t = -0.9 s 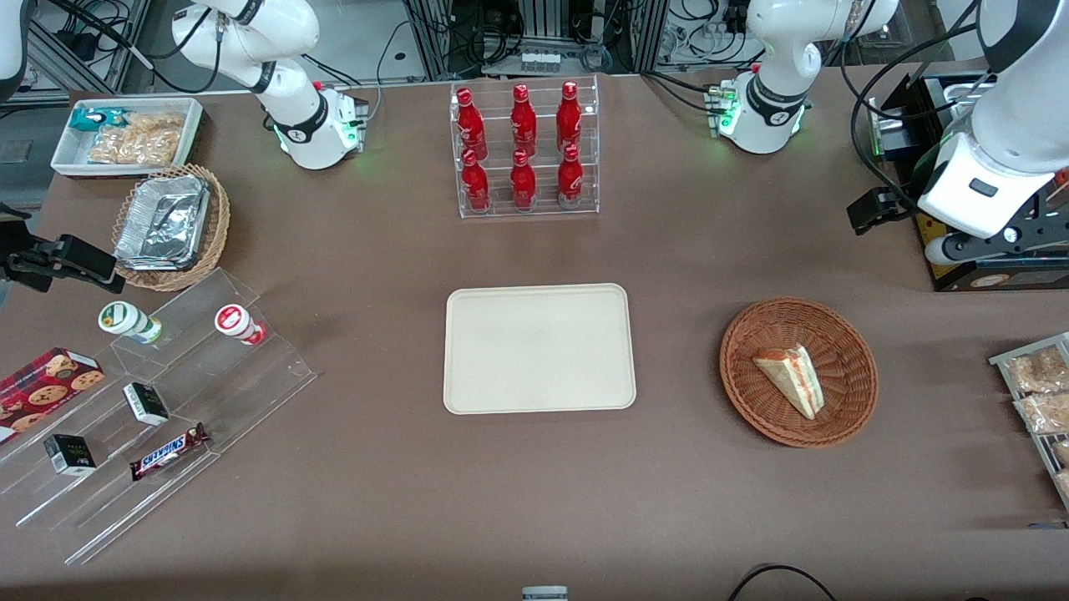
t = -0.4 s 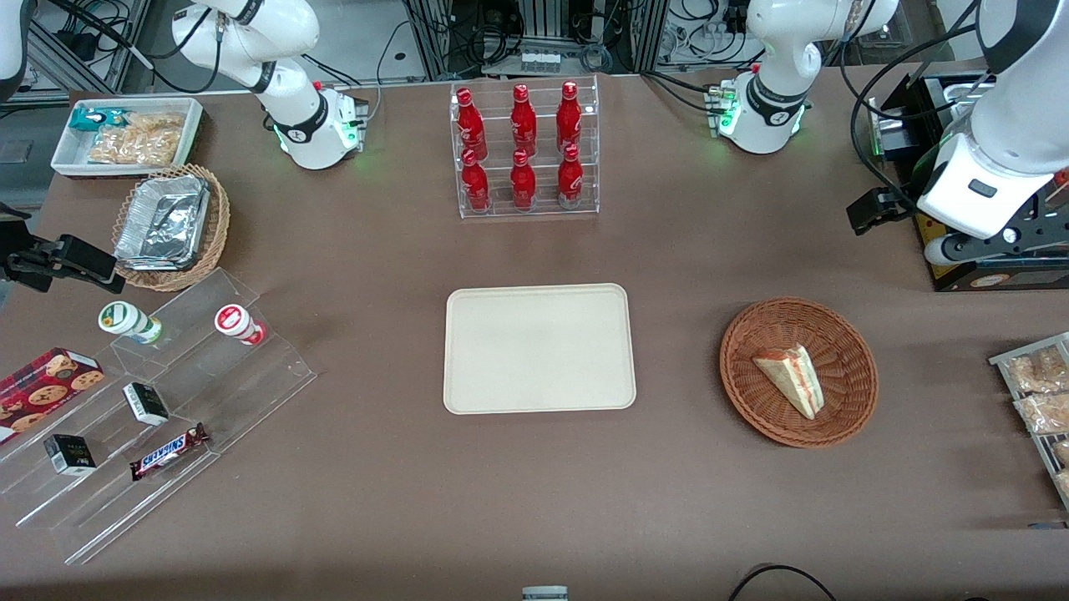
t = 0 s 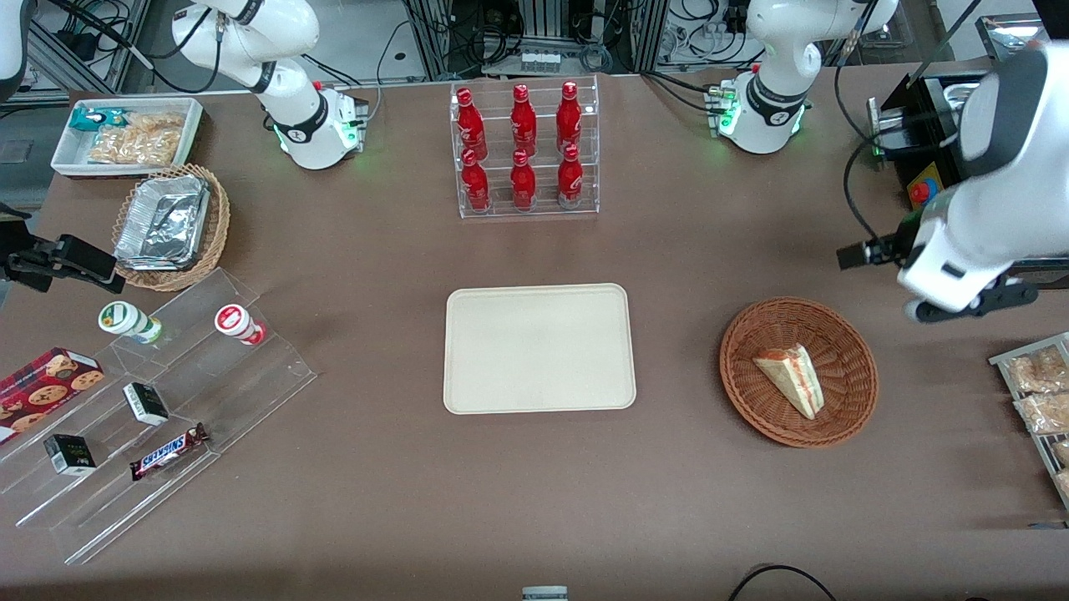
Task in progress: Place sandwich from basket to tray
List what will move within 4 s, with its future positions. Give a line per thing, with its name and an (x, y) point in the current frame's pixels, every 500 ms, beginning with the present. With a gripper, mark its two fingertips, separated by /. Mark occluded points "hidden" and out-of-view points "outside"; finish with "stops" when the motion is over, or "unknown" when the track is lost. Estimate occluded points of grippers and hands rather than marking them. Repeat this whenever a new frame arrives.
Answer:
triangular sandwich: (792, 379) (792, 379) (792, 379) (791, 382) (741, 378) (648, 366) (554, 355) stops
right gripper: (917, 317)/(944, 314) (864, 373)/(890, 367) (814, 396)/(838, 386) (790, 395)/(813, 383) (738, 390)/(761, 381) (640, 380)/(665, 374) (543, 370)/(568, 368) (618, 363)/(645, 360) (709, 357)/(739, 353)

